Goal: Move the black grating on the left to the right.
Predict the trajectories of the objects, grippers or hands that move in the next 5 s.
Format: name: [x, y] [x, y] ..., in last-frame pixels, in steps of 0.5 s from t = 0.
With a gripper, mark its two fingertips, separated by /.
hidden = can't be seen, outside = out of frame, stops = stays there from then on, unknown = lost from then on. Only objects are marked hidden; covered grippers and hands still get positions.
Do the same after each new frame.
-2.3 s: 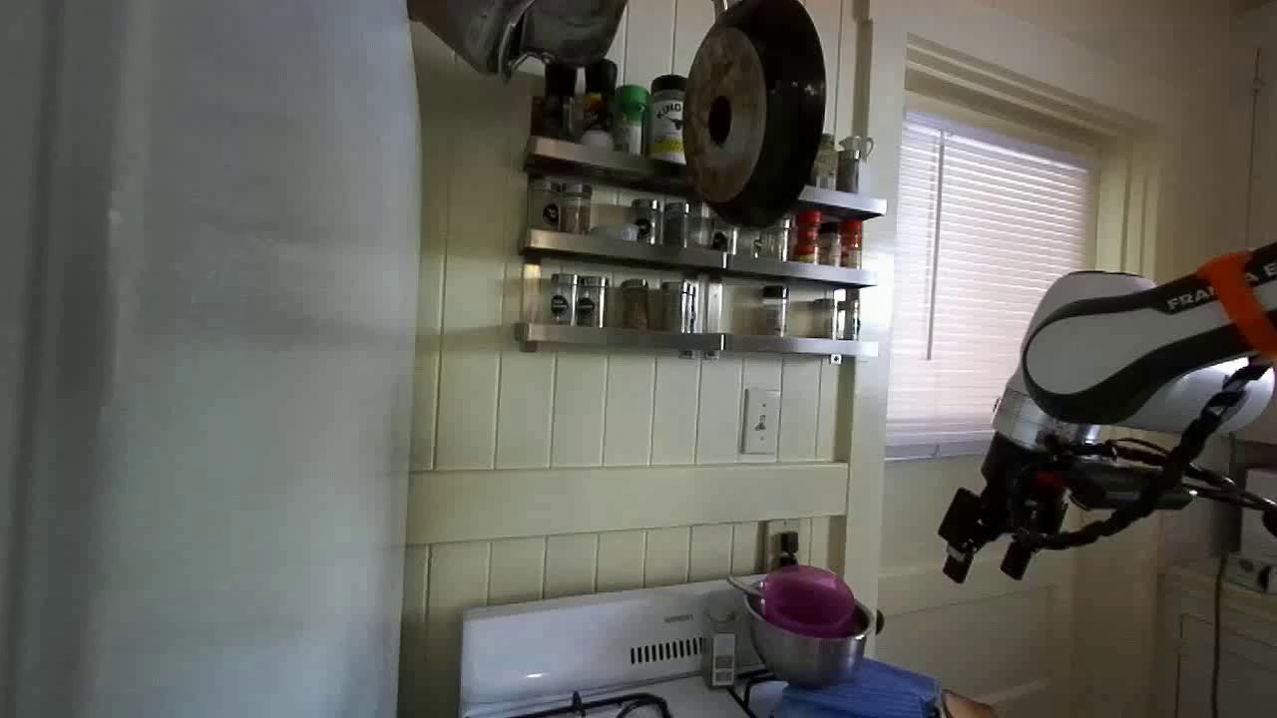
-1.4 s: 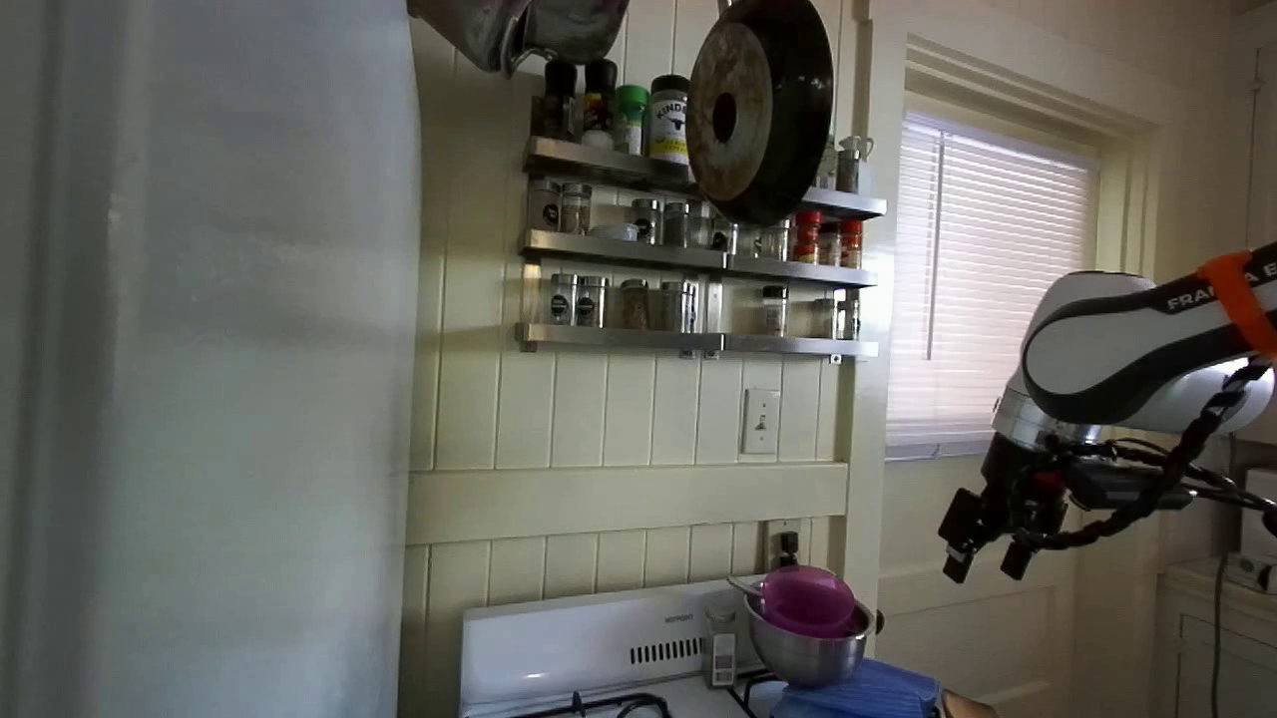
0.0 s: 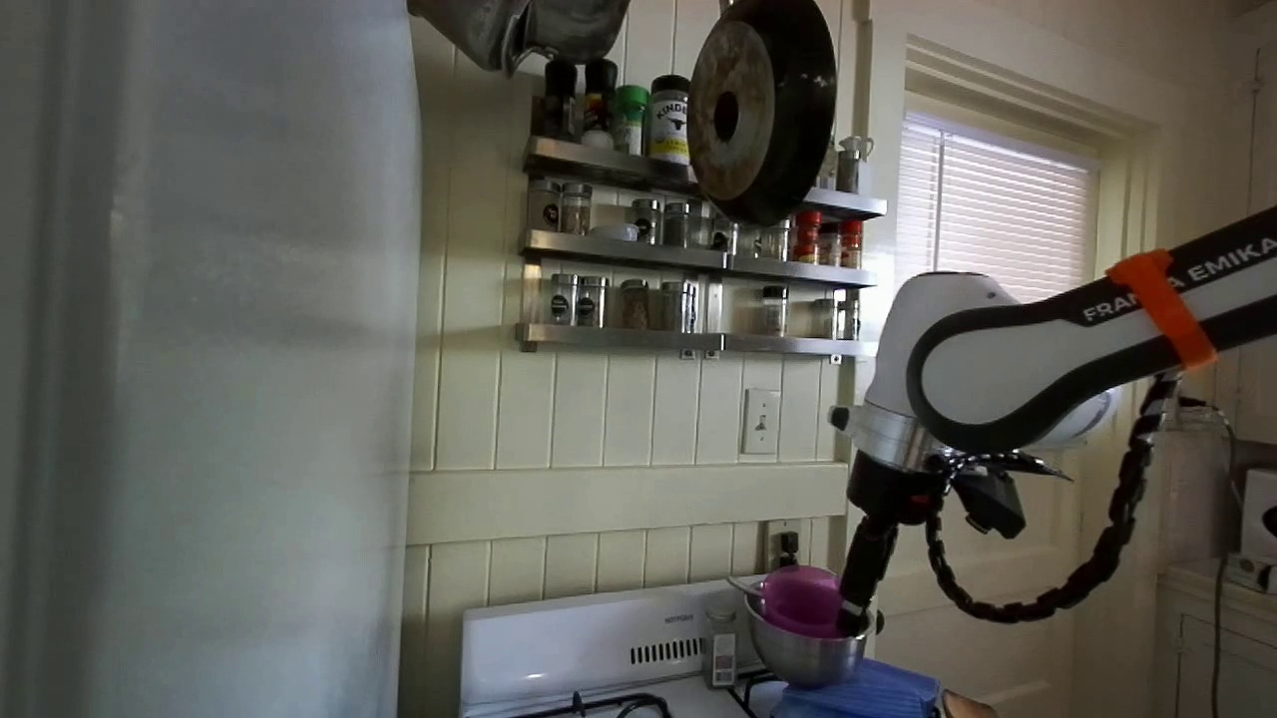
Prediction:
gripper: [863, 591]/[848, 630] [757, 613]/[761, 663] [746, 617]/[750, 666] [735, 704]/outside outside outside outside outside outside outside outside

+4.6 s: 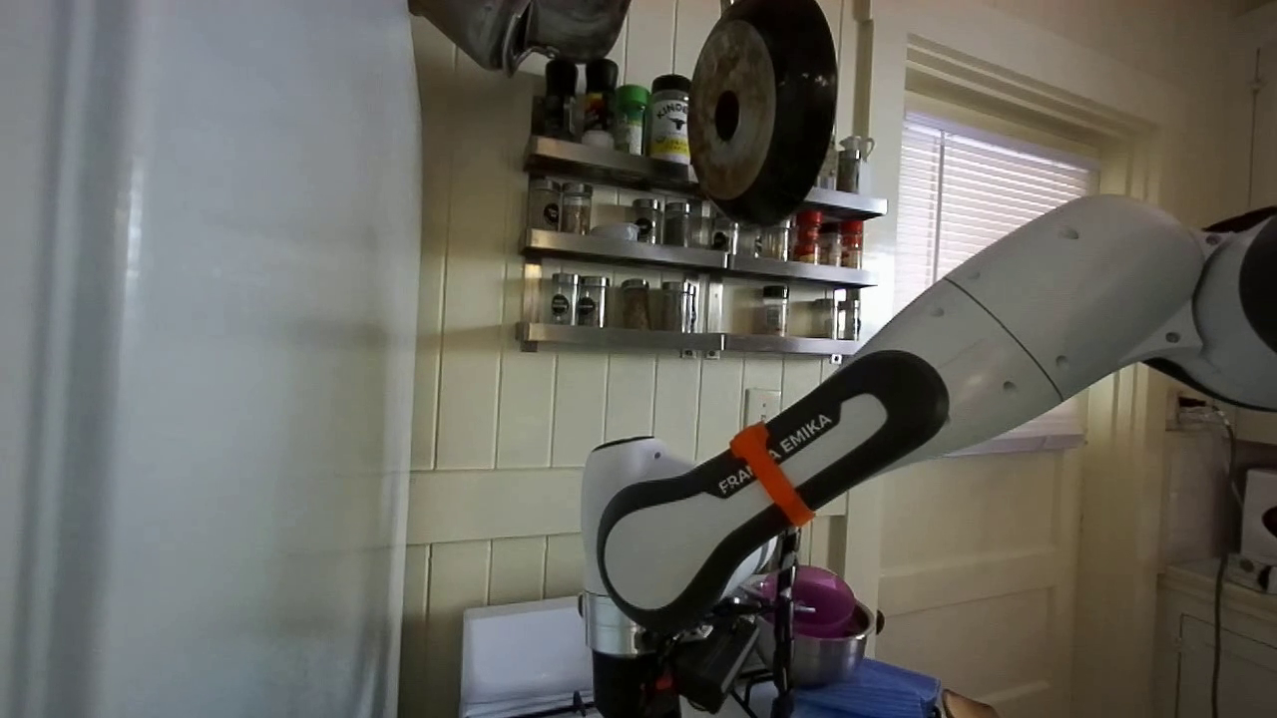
black stove grate: [599, 708] [599, 708] [599, 708] [600, 708] [618, 706] [638, 703] [642, 698] [642, 696] [651, 705] [691, 695] [745, 685]

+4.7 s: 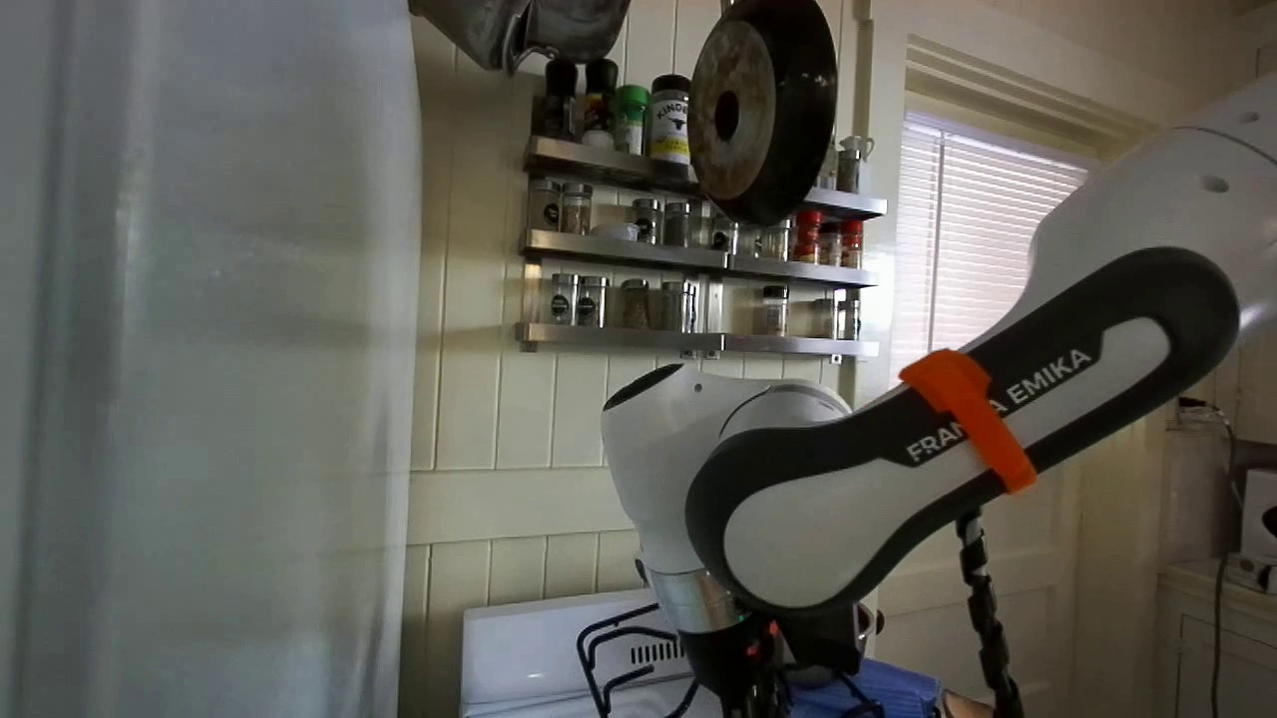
black stove grate: [714, 686] [773, 683] [831, 680] [888, 677] [942, 678] [989, 689] [983, 695] [978, 702] [982, 707] [1028, 710] [1073, 694]

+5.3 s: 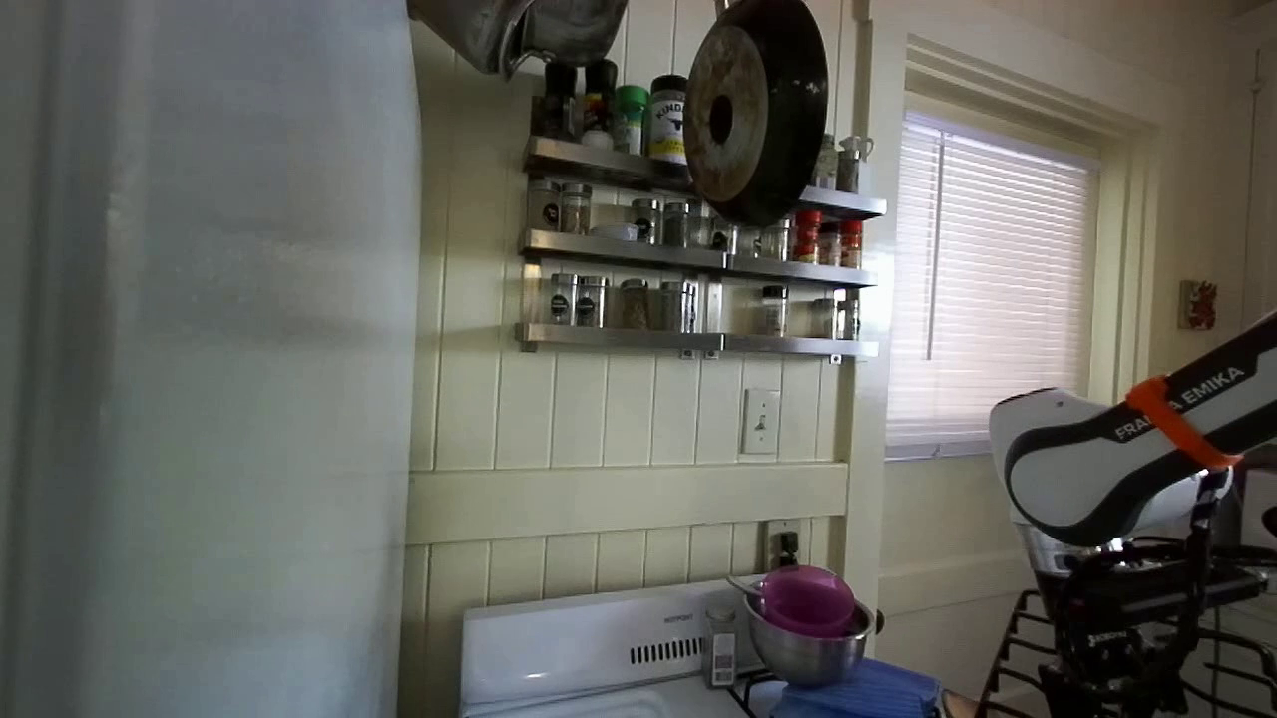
black stove grate: [1087, 678] [1047, 675] [1014, 681] [1010, 690] [1009, 691] [990, 690] [977, 690] [961, 684] [954, 685] [950, 688] [946, 692]

